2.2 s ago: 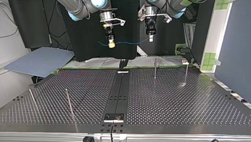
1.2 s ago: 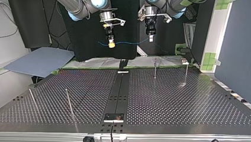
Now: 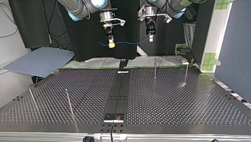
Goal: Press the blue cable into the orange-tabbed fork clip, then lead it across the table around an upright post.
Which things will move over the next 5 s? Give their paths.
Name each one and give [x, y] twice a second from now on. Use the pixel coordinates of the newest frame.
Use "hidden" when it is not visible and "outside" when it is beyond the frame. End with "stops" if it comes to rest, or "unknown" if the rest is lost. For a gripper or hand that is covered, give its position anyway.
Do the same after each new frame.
blue cable: [137, 44] [137, 44] [137, 44] [137, 44] [137, 44] [137, 44] [139, 39] [140, 36] [140, 39] [142, 44] [143, 48]
robot's left gripper: [151, 41] [151, 41] [151, 41] [151, 41] [151, 41] [151, 41] [152, 36] [153, 34] [153, 38] [156, 44] [160, 47]
robot's right gripper: [112, 45] [112, 45] [112, 45] [112, 45] [112, 45] [112, 45] [114, 41] [114, 39] [115, 44] [117, 49] [117, 51]

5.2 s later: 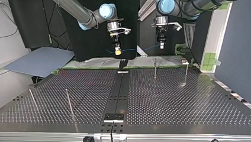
blue cable: [144, 50] [144, 52] [144, 55] [144, 57] [144, 59] [144, 60] [143, 60] [143, 60] [142, 60] [141, 61] [138, 64]
robot's left gripper: [162, 48] [168, 54] [167, 56] [163, 57] [165, 61] [166, 62] [166, 63] [164, 63] [164, 67] [166, 69] [167, 70]
robot's right gripper: [119, 53] [120, 54] [119, 58] [118, 60] [118, 60] [117, 60] [116, 60] [116, 60] [116, 61] [113, 66] [106, 69]

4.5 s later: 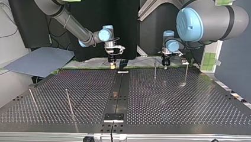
blue cable: [141, 61] [138, 64] [137, 65] [138, 65] [139, 65] [140, 65] [141, 65] stops
robot's left gripper: [166, 69] [167, 70] [167, 72] [168, 70] [166, 68] [165, 60] [160, 53] [160, 55] [158, 57] stops
robot's right gripper: [113, 66] [106, 69] stops

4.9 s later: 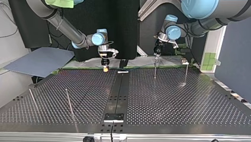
robot's left gripper: [156, 57] [154, 57] [147, 60] [140, 59] [144, 61] [144, 63] [143, 66] [144, 69] [145, 69] [145, 69] [143, 71]

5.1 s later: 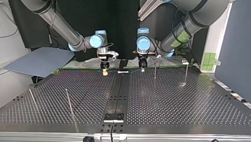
blue cable: [140, 70] [137, 75] [135, 84] [133, 92] [130, 97] [124, 101] [117, 103] [109, 104] [102, 105] [96, 103] [92, 101]
robot's left gripper: [143, 71] [141, 76] [141, 85] [141, 94] [139, 100] [132, 105] [123, 112] [115, 116] [103, 112] [97, 107] [91, 103]
robot's right gripper: [106, 73] [104, 80] [100, 90] [93, 96] [88, 100] [77, 107] [64, 109] [53, 110] [42, 111] [31, 111] [22, 109]

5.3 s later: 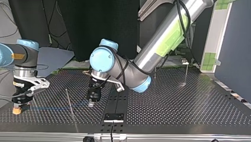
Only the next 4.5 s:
blue cable: [90, 101] [93, 103] [96, 99] [97, 97] [99, 95] stops
robot's left gripper: [91, 106] [94, 107] [96, 102] [97, 99] [98, 98] [96, 97] [96, 97] [97, 97] stops
robot's right gripper: [21, 109] [28, 107] [35, 101] [50, 91] [62, 82] [65, 80] [68, 76] [68, 73] [68, 69] [70, 64]

